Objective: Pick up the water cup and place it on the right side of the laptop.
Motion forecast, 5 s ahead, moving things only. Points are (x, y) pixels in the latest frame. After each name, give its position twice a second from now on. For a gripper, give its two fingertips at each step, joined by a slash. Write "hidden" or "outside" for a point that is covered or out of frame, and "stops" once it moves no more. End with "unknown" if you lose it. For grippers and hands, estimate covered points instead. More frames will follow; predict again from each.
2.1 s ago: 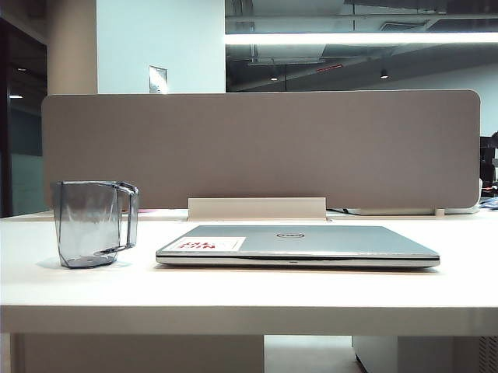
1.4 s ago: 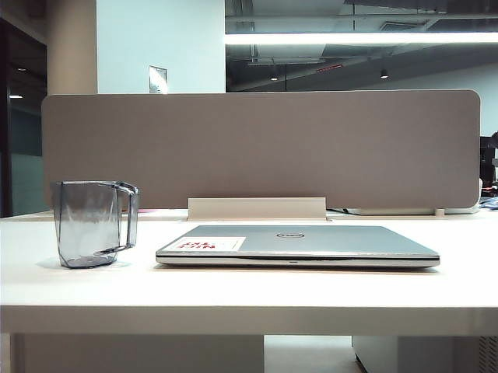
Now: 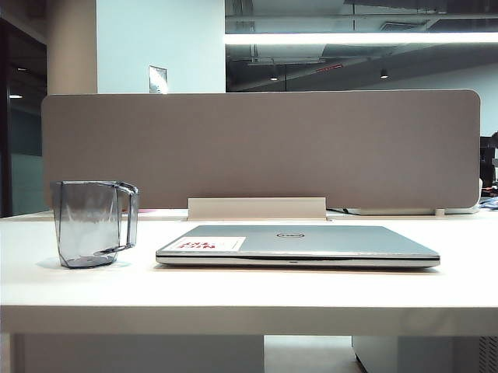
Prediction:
robot's right gripper: outside (436, 52)/(436, 52) (333, 109)/(334, 109) (242, 124)/(242, 125) (165, 146)/(179, 149) (127, 184)/(142, 186) (113, 190)/(115, 190) (111, 205)/(112, 205) (138, 199)/(138, 199) (161, 199)/(161, 199) (147, 205)/(148, 205)

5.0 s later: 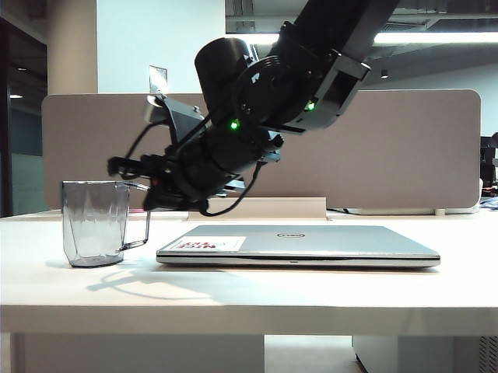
clear plastic cup with handle: (100, 222) (100, 222) (100, 222) (100, 222) (103, 222) (109, 223) (113, 221) (111, 208) (157, 136) (240, 122) (341, 136)
robot's right gripper: (148, 206)/(149, 206) (139, 210)/(160, 211) (138, 213)/(167, 214) (139, 218)/(166, 220) (150, 224)/(162, 224) (154, 217)/(164, 218) (158, 217)/(161, 217) (158, 202)/(160, 202) (191, 133)/(193, 133) (275, 128)/(277, 128) (377, 135)/(379, 135)

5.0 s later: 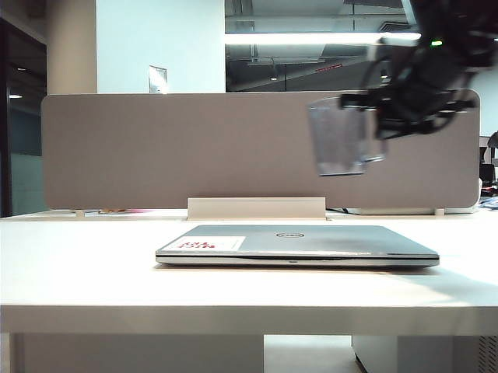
clear plastic cup with handle: (343, 137) (433, 150) (454, 182) (455, 209) (454, 215) (456, 216) (457, 217) (458, 219) (458, 220) stops
robot's right gripper: (380, 135)/(382, 135) (476, 146)/(478, 146) outside (495, 209)/(496, 210) (495, 214)/(496, 214) (495, 215)/outside (495, 217)/outside outside (496, 218)/outside (496, 232)/outside outside

